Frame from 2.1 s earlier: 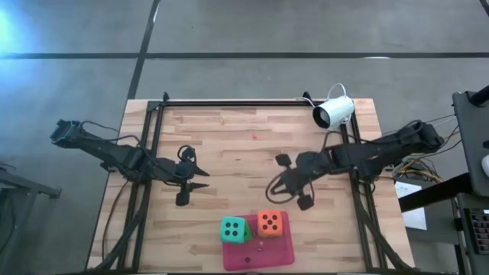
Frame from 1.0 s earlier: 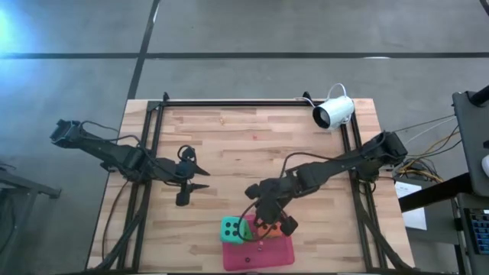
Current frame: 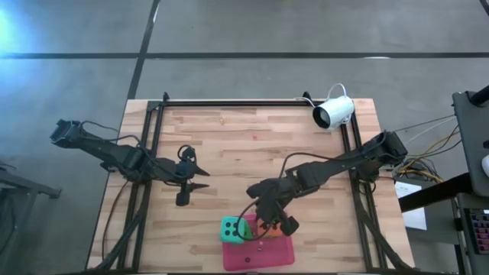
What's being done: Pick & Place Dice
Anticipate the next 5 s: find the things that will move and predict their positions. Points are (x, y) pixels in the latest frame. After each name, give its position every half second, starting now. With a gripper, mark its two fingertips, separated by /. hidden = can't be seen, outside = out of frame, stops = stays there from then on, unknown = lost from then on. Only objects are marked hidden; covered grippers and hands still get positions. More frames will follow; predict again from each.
small yellow die: (222, 121) (222, 121) (222, 121) (222, 121) (222, 121) (222, 121) hidden hidden hidden hidden (224, 140)
robot's left gripper: (210, 176)/(209, 186) (210, 175)/(209, 186) (211, 173)/(210, 184) (211, 141)/(213, 149) (214, 125)/(216, 131) (221, 121)/(222, 125) (220, 116)/(222, 121) (222, 120)/(223, 125) stops
robot's right gripper: (260, 227)/(256, 223) (261, 225)/(257, 221) (261, 201)/(260, 198) (267, 187)/(266, 185) stops

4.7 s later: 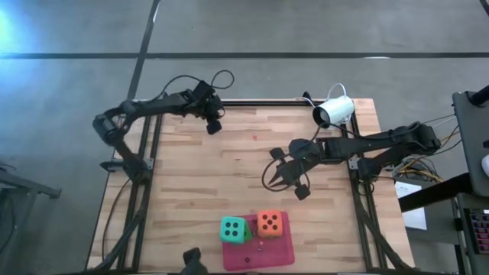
small yellow die: hidden (224, 140) (231, 197) (240, 228) hidden hidden (254, 245) (256, 244) (260, 243) stops
robot's left gripper: (220, 115)/(220, 117) (225, 138)/(225, 141) (232, 196)/(231, 198) (241, 227)/(240, 230) (247, 239)/(245, 242) (245, 237)/(243, 242) (244, 235)/(240, 242) (241, 229)/(236, 239) (229, 199)/(224, 210) (213, 176)/(211, 188) (204, 166)/(202, 177)
robot's right gripper: (271, 187)/(269, 185) (268, 185)/(267, 183) (266, 190)/(265, 188) (268, 197)/(267, 195) (270, 197)/(269, 196) (270, 197)/(269, 196) (270, 197)/(269, 196) (270, 197)/(269, 196) (269, 189)/(269, 187) (270, 172)/(269, 170) (270, 149)/(270, 147)

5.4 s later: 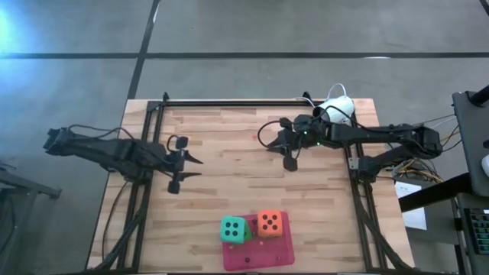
robot's right gripper: (267, 150)/(266, 148) (264, 153)/(264, 144) (257, 150)/(258, 142) (258, 139)/(259, 132) (253, 141)/(254, 134) (252, 143)/(254, 136) (264, 147)/(266, 140) (283, 166)/(284, 158) (288, 175)/(289, 168) (286, 199)/(286, 191) (277, 214)/(276, 205)

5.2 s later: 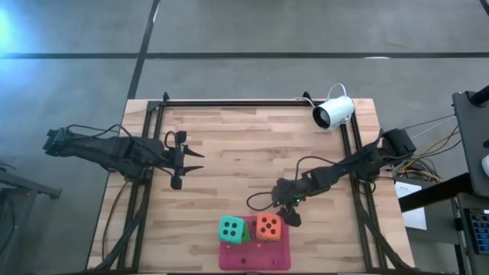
small yellow die: (259, 245) (259, 245) (259, 245) (259, 245) (259, 245) (254, 246) (248, 246) (245, 244) stops
pink tray: (254, 243) (254, 243) (254, 243) (254, 243) (254, 243) (249, 243) (243, 244) (239, 241) stops
large teal die: (231, 230) (231, 230) (231, 230) (231, 230) (231, 230) (226, 229) (221, 229) (215, 227) stops
large orange die: (268, 227) (268, 227) (268, 227) (268, 227) (268, 227) (263, 228) (258, 228) (252, 226) stops
large green die: (240, 232) (240, 232) (240, 232) (240, 232) (240, 232) (235, 232) (230, 232) (225, 230) stops
small dark die: (243, 260) (243, 260) (243, 260) (243, 260) (243, 260) (238, 260) (232, 260) (229, 259) stops
robot's right gripper: (276, 216)/(274, 208) (273, 215)/(271, 206) (270, 205)/(269, 196) (273, 197)/(272, 188) (293, 214)/(293, 206) (293, 232)/(294, 223) (279, 246)/(279, 236) (273, 235)/(274, 225) (286, 220)/(286, 210) (285, 204)/(289, 196) (284, 201)/(287, 194)

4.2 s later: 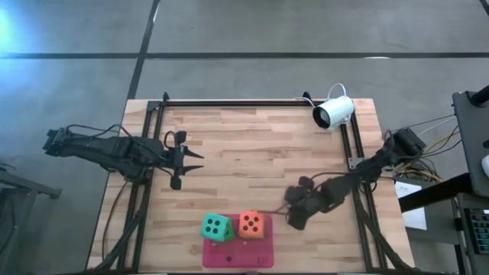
robot's right gripper: (287, 210)/(289, 201) (284, 201)/(288, 194) (283, 203)/(287, 196) (284, 202)/(286, 197) (284, 201)/(285, 199) (281, 215)/(281, 212) (272, 242)/(271, 239) (269, 246)/(268, 243) (268, 245)/(267, 240) stops

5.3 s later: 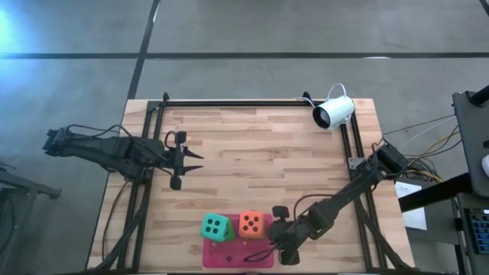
small yellow die: (244, 243) (244, 243) (244, 243) (245, 243) (245, 243) (245, 243) (247, 243) (250, 244) (251, 244) stops
pink tray: (238, 241) (238, 241) (238, 241) (238, 241) (239, 241) (239, 241) (241, 241) (244, 242) (245, 242) stops
large teal die: (215, 227) (215, 227) (215, 227) (215, 227) (216, 227) (216, 227) (218, 227) (222, 228) (223, 228) stops
large orange die: (251, 225) (251, 225) (251, 225) (251, 225) (252, 225) (252, 225) (254, 225) (258, 227) (259, 226) stops
large green die: (225, 230) (225, 230) (225, 230) (225, 230) (226, 230) (226, 230) (228, 230) (232, 231) (233, 231) stops
small dark die: (228, 259) (228, 259) (229, 259) (229, 259) (230, 259) (230, 259) (231, 259) (233, 259) (235, 259) stops
robot's right gripper: (270, 243)/(269, 236) (271, 242)/(270, 235) (270, 242)/(269, 235) (270, 241)/(270, 233) (272, 244)/(272, 238) (271, 241)/(270, 233) (273, 246)/(272, 238) (278, 247)/(277, 241) (278, 246)/(277, 241) (275, 243)/(275, 238) (282, 245)/(281, 238)

